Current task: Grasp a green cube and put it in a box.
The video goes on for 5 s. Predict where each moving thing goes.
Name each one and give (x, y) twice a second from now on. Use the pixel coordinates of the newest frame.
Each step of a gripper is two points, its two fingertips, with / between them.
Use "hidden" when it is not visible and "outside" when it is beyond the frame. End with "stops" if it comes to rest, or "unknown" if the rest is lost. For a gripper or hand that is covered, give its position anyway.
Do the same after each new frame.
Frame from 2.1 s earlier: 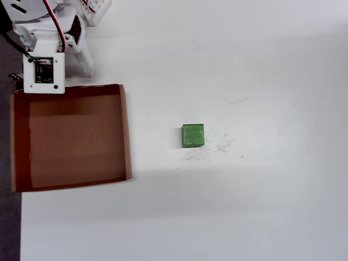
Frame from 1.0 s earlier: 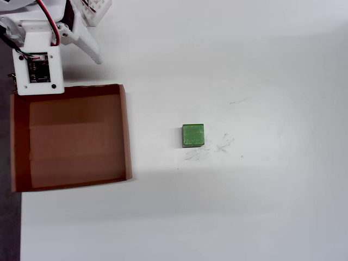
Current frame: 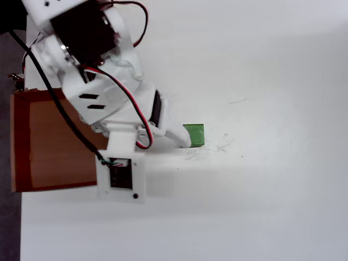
green cube: (193, 135) (193, 135) (193, 135) (193, 135) (191, 133) (168, 128) (103, 123) (78, 118) (77, 126) (76, 133) (76, 133)
white robot gripper: (188, 146)/(143, 144) (222, 137)/(178, 137) (215, 139)/(176, 140) (210, 136)/(181, 137) (203, 132)/(180, 134) (182, 127)/(156, 129) (120, 123)/(88, 126) (94, 118)/(65, 120) (91, 126)/(59, 128) (87, 124)/(56, 125) (82, 84)/(63, 88)

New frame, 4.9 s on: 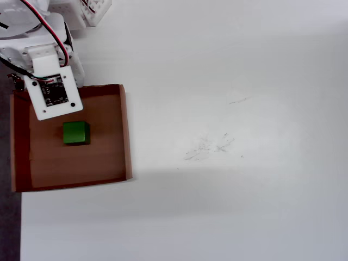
white robot gripper: (80, 86)/(61, 90) (86, 74)/(71, 78) (88, 76)/(67, 77) (90, 78)/(64, 76) stops

